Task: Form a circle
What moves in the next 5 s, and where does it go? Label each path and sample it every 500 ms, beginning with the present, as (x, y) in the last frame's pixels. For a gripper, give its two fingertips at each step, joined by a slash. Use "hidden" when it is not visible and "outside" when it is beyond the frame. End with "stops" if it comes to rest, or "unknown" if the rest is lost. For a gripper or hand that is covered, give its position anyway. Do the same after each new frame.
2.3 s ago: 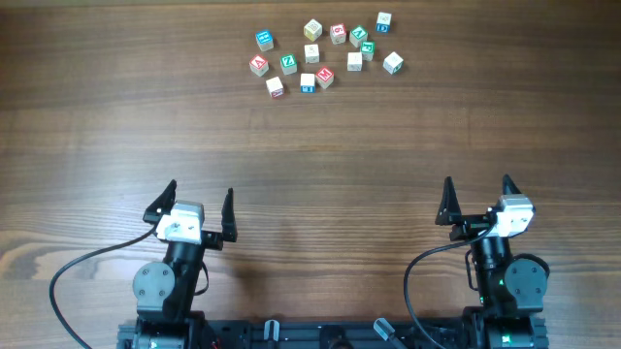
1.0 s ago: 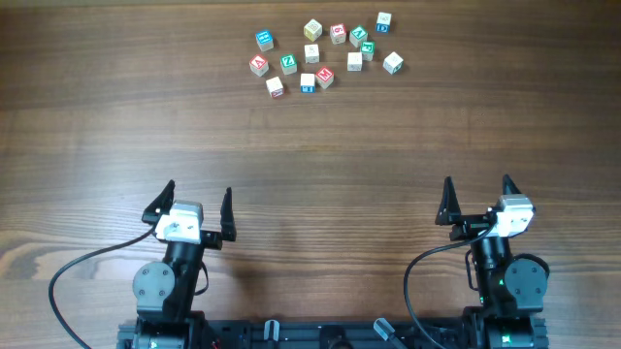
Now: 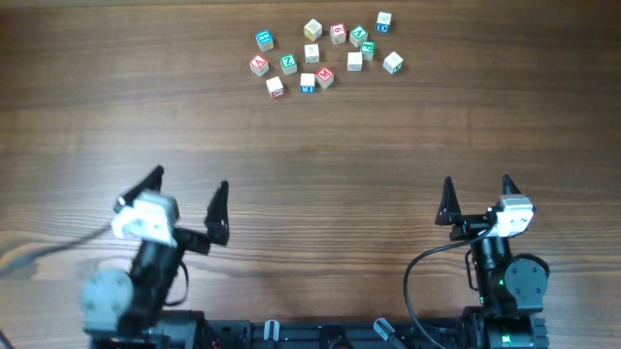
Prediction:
robot's left gripper: (165, 169)/(225, 184) (196, 85)/(249, 84) (240, 46)/(284, 31) (273, 57)/(305, 45) (277, 62)/(306, 52) (284, 64)/(296, 60) (241, 48)/(252, 44) (189, 146)/(200, 142) (137, 161)/(144, 153) (112, 179)/(115, 169) (116, 180)/(121, 169)

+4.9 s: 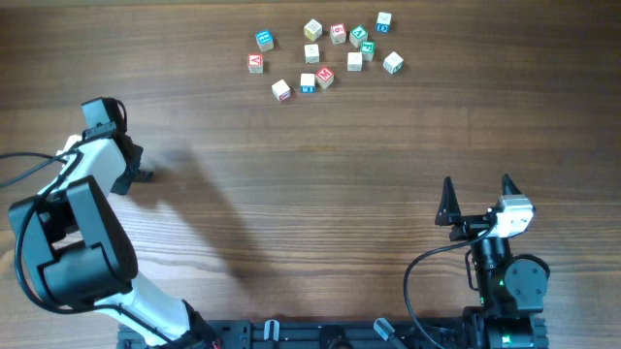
robot's left gripper: (114, 178)/(119, 167) (119, 179)/(125, 168) (131, 178)/(136, 167) (140, 187)/(151, 165) (127, 119)/(151, 74) (189, 80)/(243, 60) (82, 166)/(152, 140) (83, 181)/(148, 150) (135, 173)/(191, 157) (88, 233)/(119, 183) (50, 285)/(57, 217)
robot's right gripper: (448, 178)/(502, 174) (448, 178)/(502, 174) (448, 178)/(502, 174) (448, 178)/(502, 174) (448, 178)/(502, 174) (448, 178)/(502, 174) (448, 178)/(502, 174) (442, 180)/(489, 175) (451, 174)/(457, 185) (441, 182)/(441, 183) (428, 129)/(443, 130)

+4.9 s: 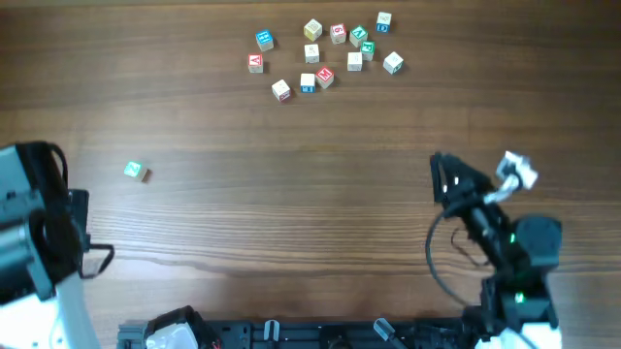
cream block with yellow side: (354, 61) hidden (354, 61) (351, 58) (254, 129) (211, 170) (205, 179) (205, 179) (203, 179) stops
robot's right gripper: (434, 156)/(445, 156) (344, 60)/(382, 60) (339, 63)/(370, 64) (348, 57)/(356, 57) (262, 118)/(267, 113) (207, 186)/(212, 177) (204, 203)/(221, 166) (213, 189)/(242, 159) (220, 186)/(245, 166) (216, 191)/(220, 187) (203, 171)/(209, 166)

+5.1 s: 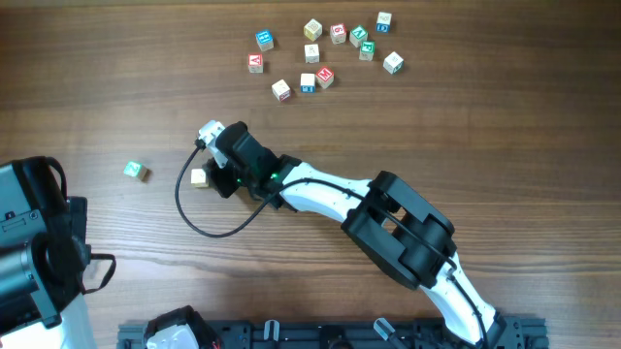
cream block with yellow side: (199, 177) (199, 177) (199, 177) (199, 177) (196, 178) (190, 172) (182, 163) (178, 158) stops
robot's right gripper: (206, 169)/(208, 166) (209, 178)/(209, 178) (213, 187)/(213, 187) (213, 198)/(213, 197) (210, 185)/(210, 185) (199, 186)/(199, 186) (198, 169)/(198, 168) (198, 153)/(198, 152) (200, 148)/(200, 148) (191, 149)/(192, 149) (188, 151)/(188, 151)

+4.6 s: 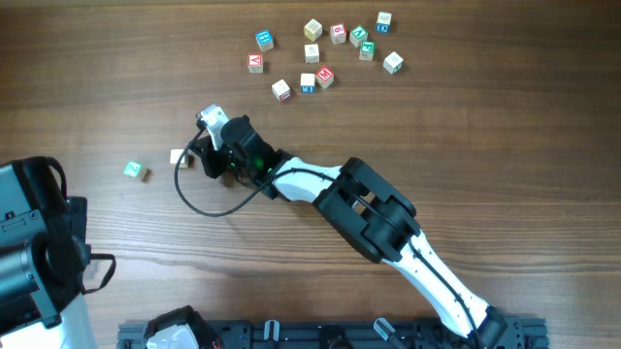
cream block with yellow side: (179, 158) (177, 158) (176, 159) (175, 160) (171, 166) (168, 171) stops
robot's right gripper: (191, 147)/(192, 147) (187, 154)/(187, 154) (188, 159)/(188, 159) (187, 139)/(187, 139) (175, 160)/(175, 160) (195, 145)/(195, 145) (301, 2)/outside (332, 43)/(373, 37) (352, 46)/(382, 44) (357, 47)/(376, 46) (349, 40)/(359, 39)

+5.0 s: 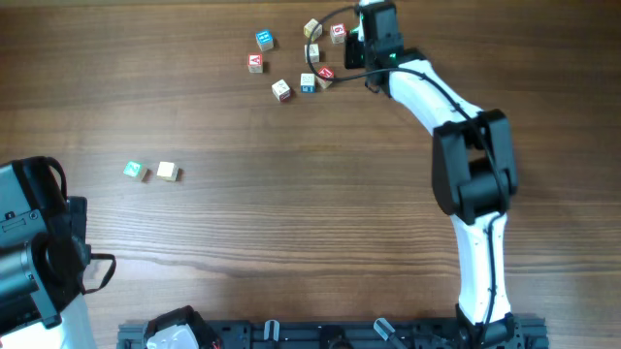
green F letter block: hidden (187, 125) (177, 124) (162, 117) (159, 125) (171, 134) (189, 136) (189, 136) (189, 136) hidden (189, 136)
robot's left gripper: (50, 287)/(56, 218) (50, 287)/(55, 218) (50, 287)/(55, 218) (50, 287)/(55, 218) (50, 287)/(55, 218) (50, 287)/(55, 218) (50, 281)/(55, 213) (87, 214)/(86, 151) (145, 158)/(180, 123) (154, 167)/(190, 149) (170, 170)/(182, 164)
robot's right gripper: (349, 40)/(359, 39) (201, 114)/(209, 107) (176, 135)/(183, 126) (157, 121)/(164, 111) (152, 135)/(157, 125) (175, 146)/(184, 132) (197, 137)/(230, 105) (357, 95)/(401, 92) (353, 144)/(392, 147) (349, 140)/(387, 147) (348, 137)/(386, 146)

